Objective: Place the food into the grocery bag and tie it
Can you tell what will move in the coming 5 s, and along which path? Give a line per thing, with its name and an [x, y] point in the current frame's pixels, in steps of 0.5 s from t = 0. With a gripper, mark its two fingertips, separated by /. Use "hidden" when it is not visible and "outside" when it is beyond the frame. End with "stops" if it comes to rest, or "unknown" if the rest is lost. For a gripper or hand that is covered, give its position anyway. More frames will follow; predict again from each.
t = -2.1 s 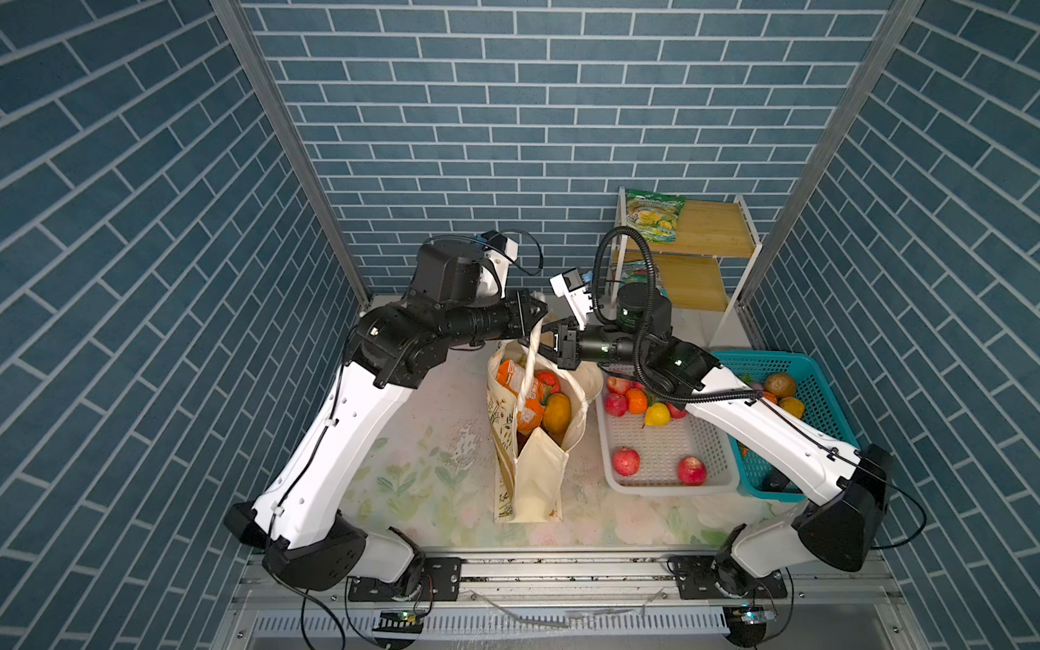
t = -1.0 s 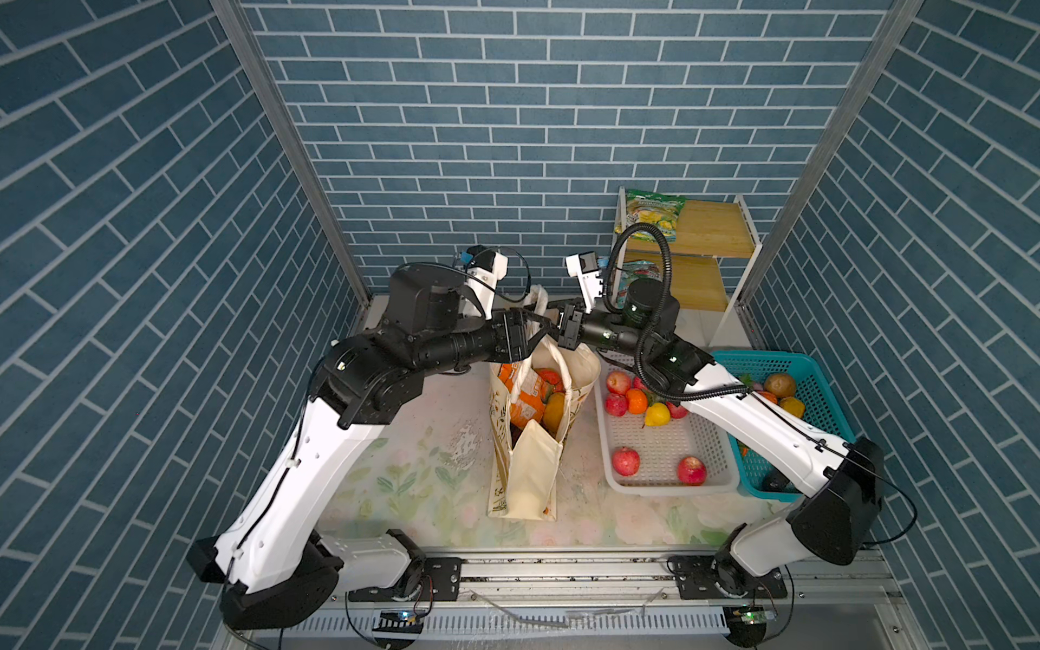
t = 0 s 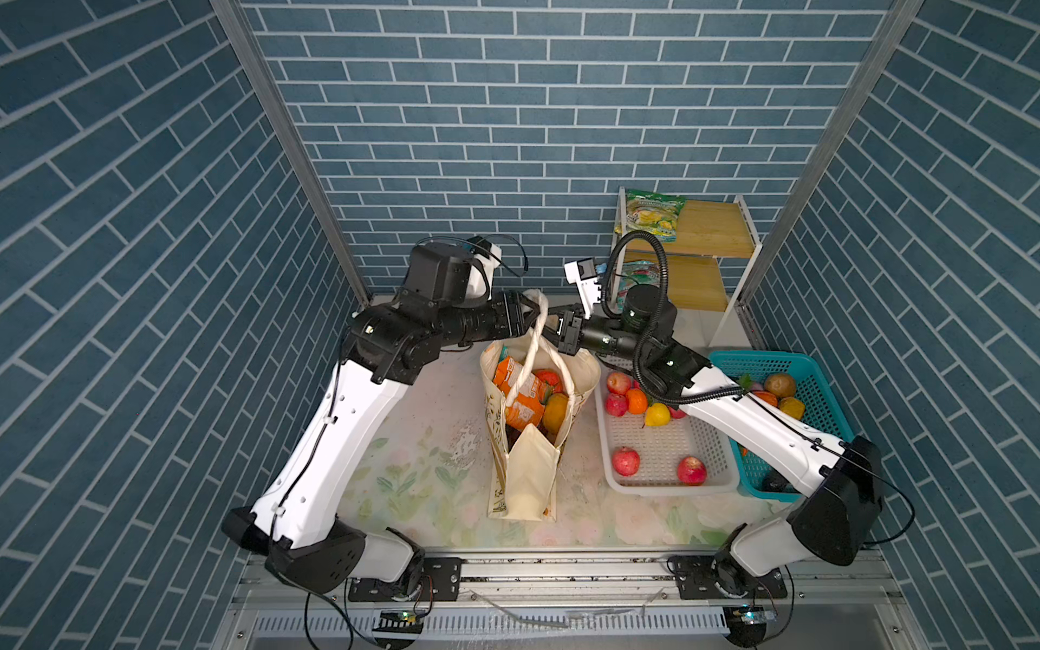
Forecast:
robot's right gripper: [525, 315]/[526, 315] [527, 319]/[528, 318] [521, 325]/[522, 324] [520, 328]/[521, 327] [525, 331]/[529, 328] [563, 335]/[567, 330] [551, 351]/[551, 351] [525, 361]/[525, 360] [520, 354]/[518, 349] [521, 360]/[518, 350] [522, 364]/[517, 347]

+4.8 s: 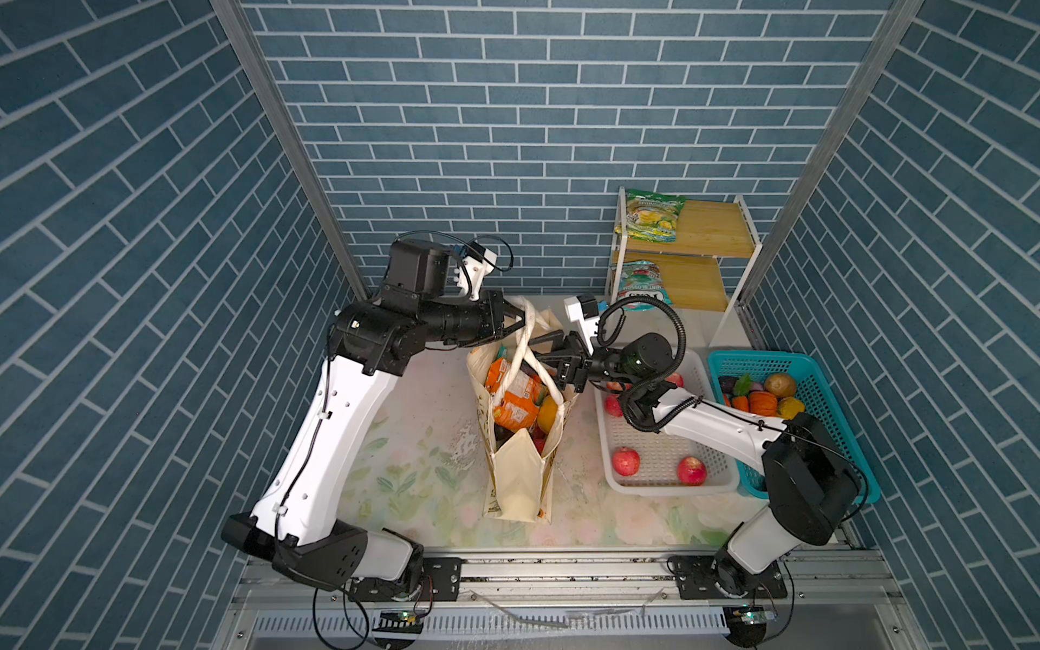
cream floral tote bag: [520, 411] [513, 415] [504, 417] [496, 420] [488, 421] [482, 421] [480, 421] [481, 422] [488, 421] [495, 418] [505, 416]
robot's left gripper: [525, 318]/[528, 317] [523, 319]/[525, 318] [508, 317]/[510, 316] [500, 315]/[502, 314] [495, 312]/[498, 311] [489, 310]/[492, 309] [489, 313]/[492, 312] [489, 313]/[491, 312] [494, 323]/[496, 322] [491, 340]/[494, 340] [475, 362]/[478, 362]
robot's right gripper: [523, 363]/[518, 348] [516, 364]/[512, 346] [495, 362]/[493, 342] [480, 357]/[481, 338] [476, 353]/[479, 331] [466, 351]/[469, 331] [460, 354]/[463, 335] [458, 353]/[459, 350] [489, 366]/[489, 364] [509, 378]/[510, 376] [527, 374]/[529, 372]

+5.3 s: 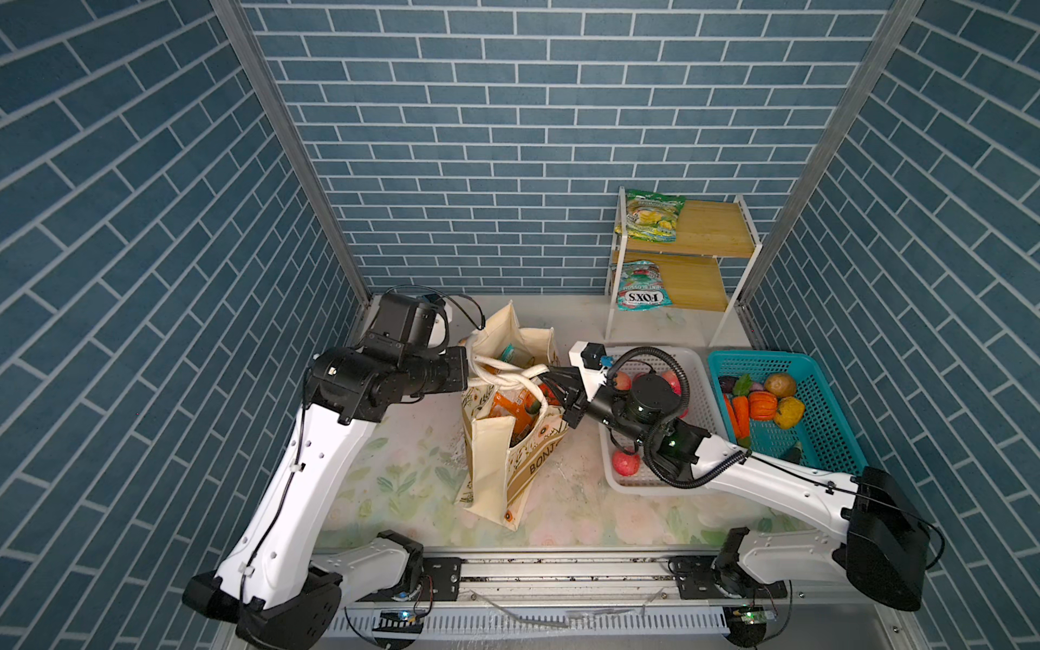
cream floral tote bag: [510, 416] [518, 415] [524, 414] [524, 414] [525, 414] [525, 414] [525, 414] [523, 414] [530, 406] [539, 400] [542, 401]
robot's left gripper: [463, 368]/[466, 368] [440, 371]/[443, 371] [446, 372]/[449, 371] [450, 372]/[453, 371] [451, 372]/[454, 372] [456, 374]/[465, 372] [469, 382]/[479, 380] [457, 375]/[459, 375] [444, 359]/[446, 359] [446, 348]/[449, 348] [454, 358]/[456, 358]
robot's right gripper: [541, 370]/[543, 367] [577, 358]/[579, 357] [576, 364]/[580, 360] [568, 374]/[579, 354] [557, 370]/[565, 348] [553, 364]/[553, 362] [551, 365]/[552, 363] [555, 363]/[555, 361] [578, 345]/[579, 344] [601, 337]/[603, 336] [619, 343]/[620, 343]

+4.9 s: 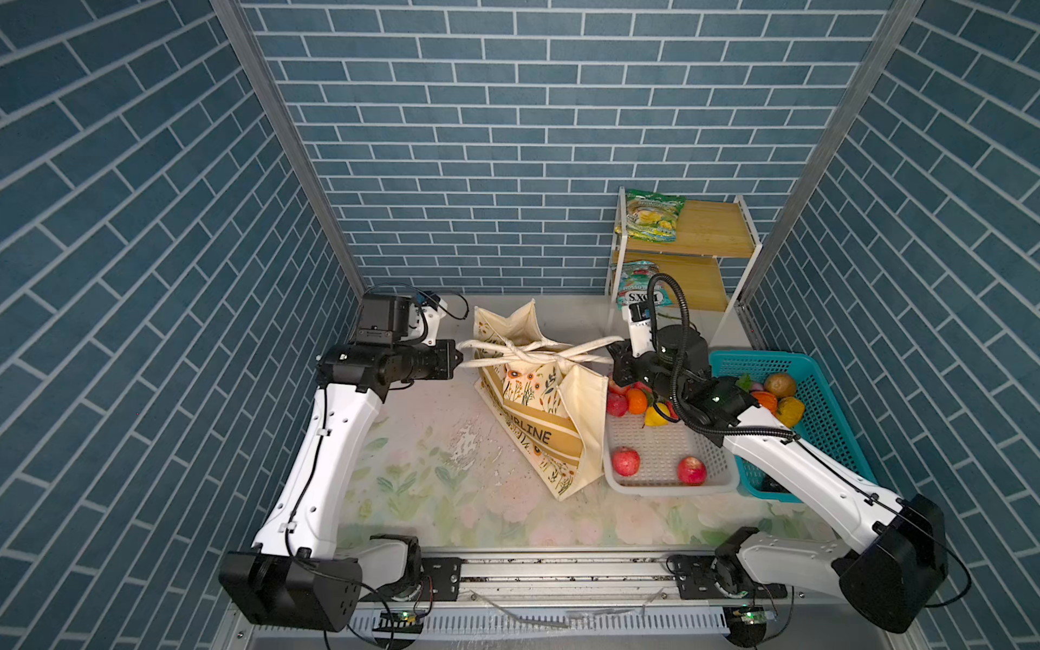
robot's left gripper: [453, 356]/[455, 356] [448, 364]/[451, 364] [445, 366]/[447, 366] [430, 361]/[433, 361] [433, 362]/[436, 362] [434, 362]/[448, 364] [451, 379]/[468, 379] [452, 376]/[454, 376] [436, 361]/[438, 361] [440, 363]/[442, 363] [458, 365]/[460, 365]
robot's right gripper: [616, 341]/[618, 340] [614, 349]/[616, 349] [607, 350]/[609, 349] [598, 346]/[608, 332] [579, 350]/[587, 334] [566, 353]/[567, 351] [569, 355]/[570, 354] [580, 351]/[581, 349] [595, 347]/[597, 346] stops

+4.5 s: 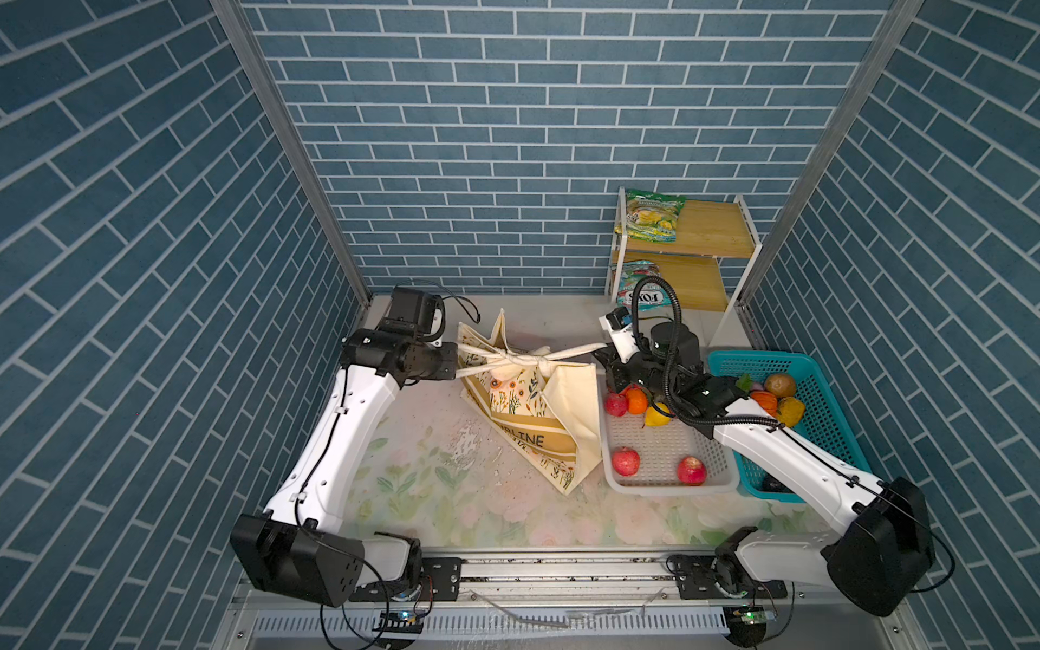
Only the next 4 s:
cream floral tote bag: [531, 403] [530, 411] [529, 418] [523, 424] stops
robot's left gripper: [440, 363]/[442, 363] [458, 365]/[460, 365] [460, 366]/[468, 367] [422, 375]/[461, 377] [345, 389]/[402, 384] [334, 398]/[383, 377] [346, 422]/[386, 398] [355, 427]/[392, 403] [374, 403]/[412, 389]
robot's right gripper: [598, 347]/[600, 346] [598, 347]/[599, 346] [582, 348]/[587, 341] [586, 372]/[613, 334] [637, 362]/[676, 334] [694, 377]/[739, 381] [711, 387]/[753, 400] [712, 370]/[752, 382] [710, 369]/[751, 380]

